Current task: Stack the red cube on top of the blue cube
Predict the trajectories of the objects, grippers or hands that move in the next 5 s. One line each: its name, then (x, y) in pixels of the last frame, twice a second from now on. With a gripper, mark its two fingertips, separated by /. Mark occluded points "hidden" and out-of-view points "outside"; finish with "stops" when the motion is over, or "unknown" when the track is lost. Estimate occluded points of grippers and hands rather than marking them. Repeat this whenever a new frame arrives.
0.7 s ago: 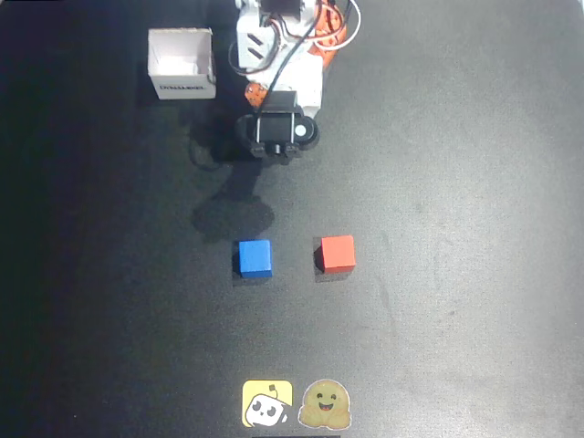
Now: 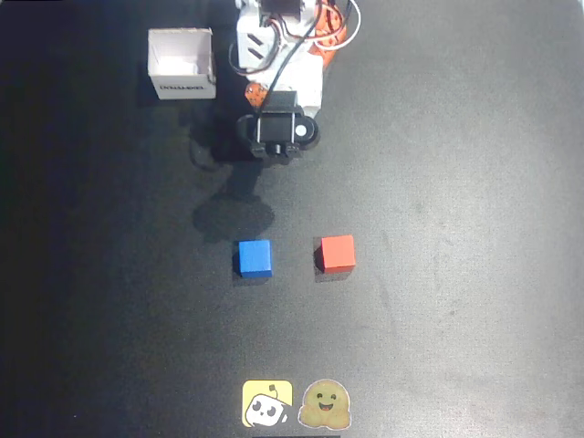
red cube: (338, 254) (338, 254) (338, 254) (338, 254) (338, 254) (338, 254) (338, 254) (338, 254) (331, 241) (309, 225) (275, 221)
orange and white gripper: (276, 161)/(285, 162) (289, 175)/(302, 175) (301, 189)/(320, 188) (313, 203)/(338, 201) (305, 239)/(347, 231) (297, 275)/(356, 261) (309, 270)/(359, 260) (320, 260)/(356, 256) (315, 247)/(349, 244) (294, 230)/(326, 229) (259, 226)/(292, 227)

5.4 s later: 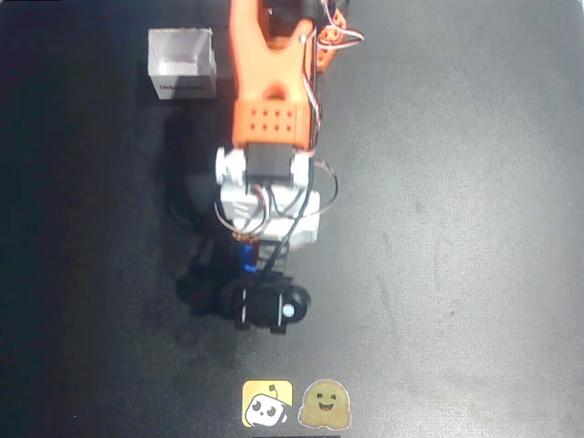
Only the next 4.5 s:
red cube: (267, 246) (257, 258) (250, 260) (249, 254) (248, 251) (249, 245) hidden hidden (249, 245) (249, 245)
orange and white gripper: (251, 250)/(285, 253) (240, 259)/(273, 263) (233, 260)/(266, 265) (232, 256)/(266, 260) (230, 253)/(266, 257) (228, 252)/(268, 255) (231, 246)/(264, 250) (255, 216)/(272, 218) (284, 175)/(293, 175) (287, 171)/(295, 172)

